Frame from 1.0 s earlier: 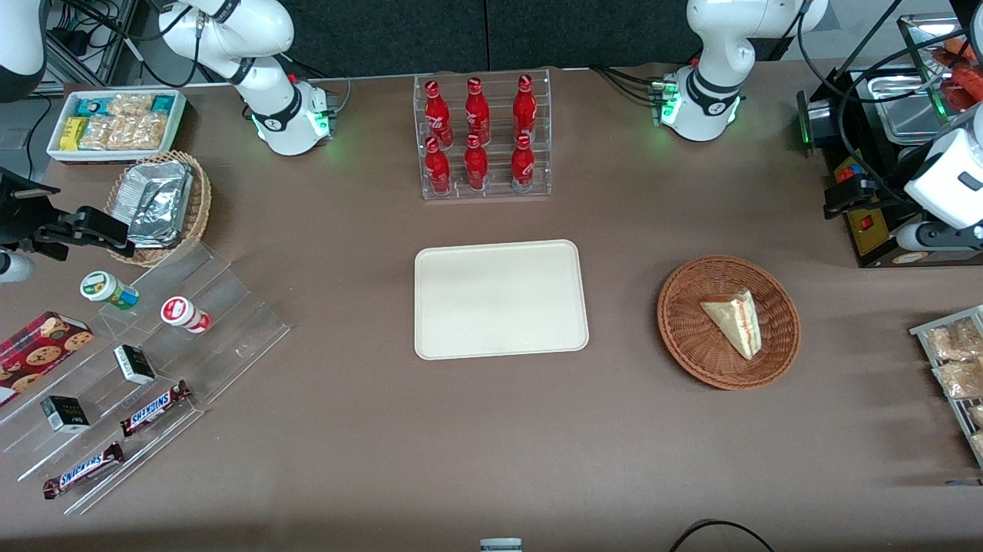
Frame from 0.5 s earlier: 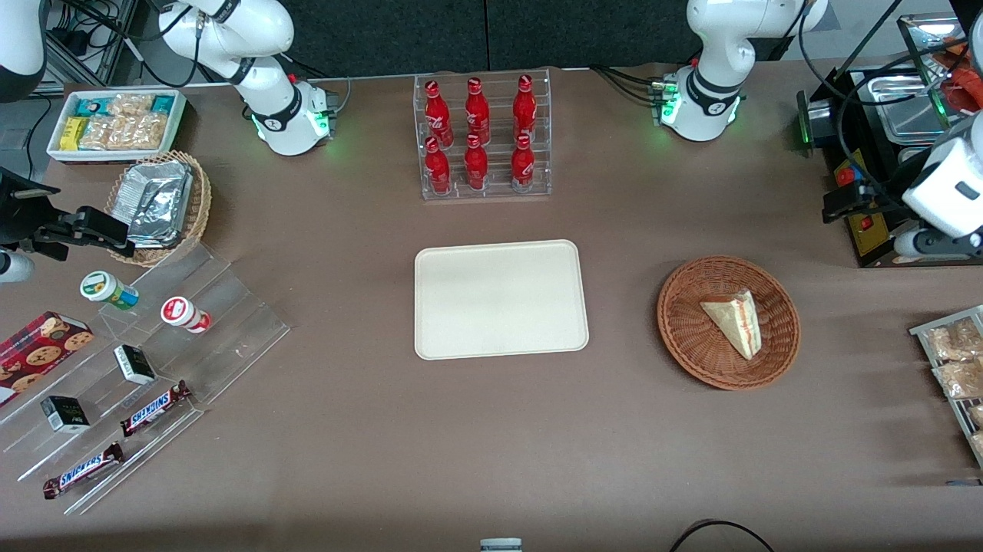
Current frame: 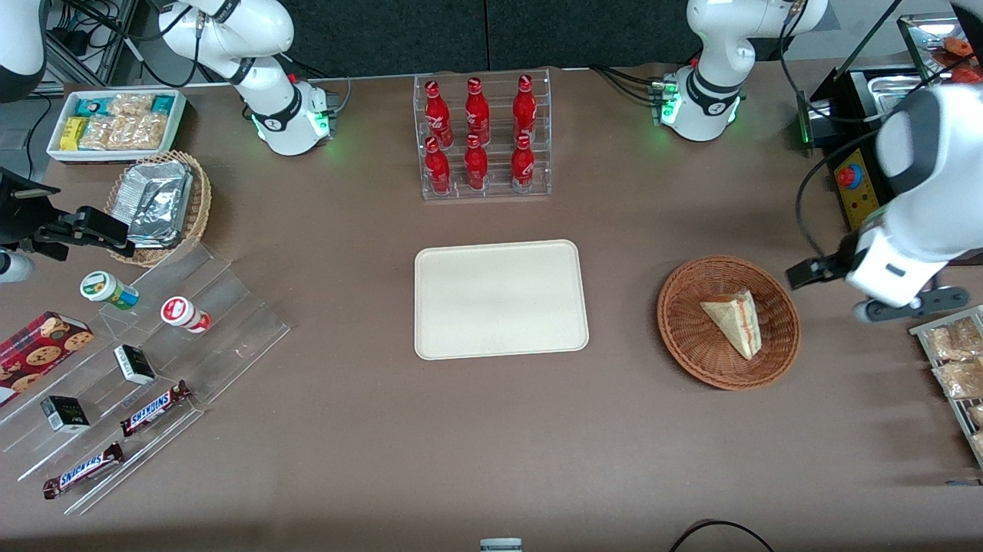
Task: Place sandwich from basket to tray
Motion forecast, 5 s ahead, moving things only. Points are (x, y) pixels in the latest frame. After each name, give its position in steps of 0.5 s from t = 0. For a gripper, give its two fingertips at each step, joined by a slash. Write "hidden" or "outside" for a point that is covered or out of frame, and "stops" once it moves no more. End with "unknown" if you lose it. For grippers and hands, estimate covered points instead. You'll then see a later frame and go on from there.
triangular sandwich: (736, 322) (736, 322) (736, 322) (736, 322) (737, 322) (725, 320) (629, 313) (538, 309) (497, 308) stops
gripper: (791, 287)/(843, 276) (752, 319)/(789, 297) (735, 320)/(770, 299) (721, 318)/(754, 298) (726, 312)/(741, 304) (741, 306)/(748, 303) (632, 285)/(640, 284) (528, 278)/(535, 277) (494, 285)/(502, 285) stops

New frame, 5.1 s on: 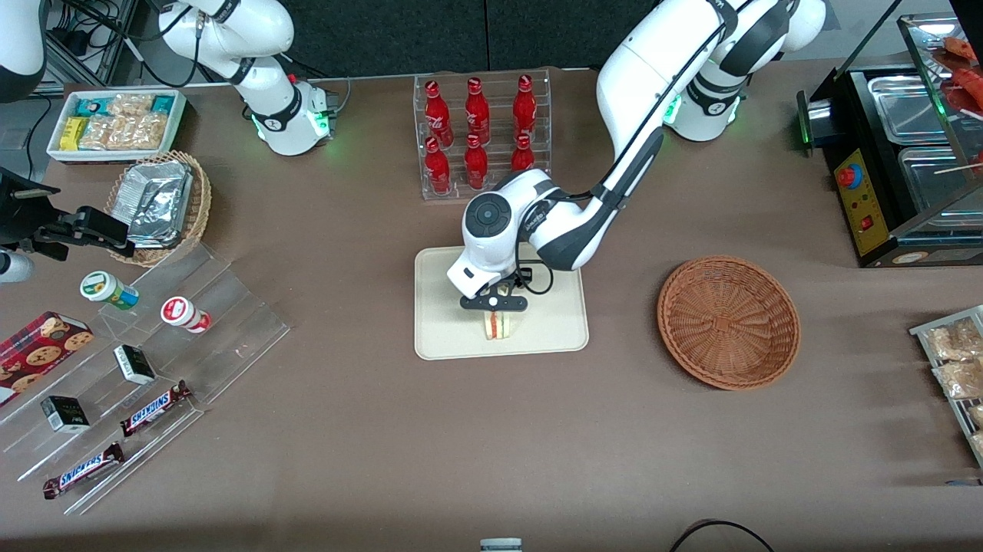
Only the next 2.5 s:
gripper: (489, 289)/(509, 290) (501, 286)/(545, 281) (586, 276)/(637, 261) (699, 260)/(757, 252) (764, 236)/(824, 236) (811, 211)/(872, 212)

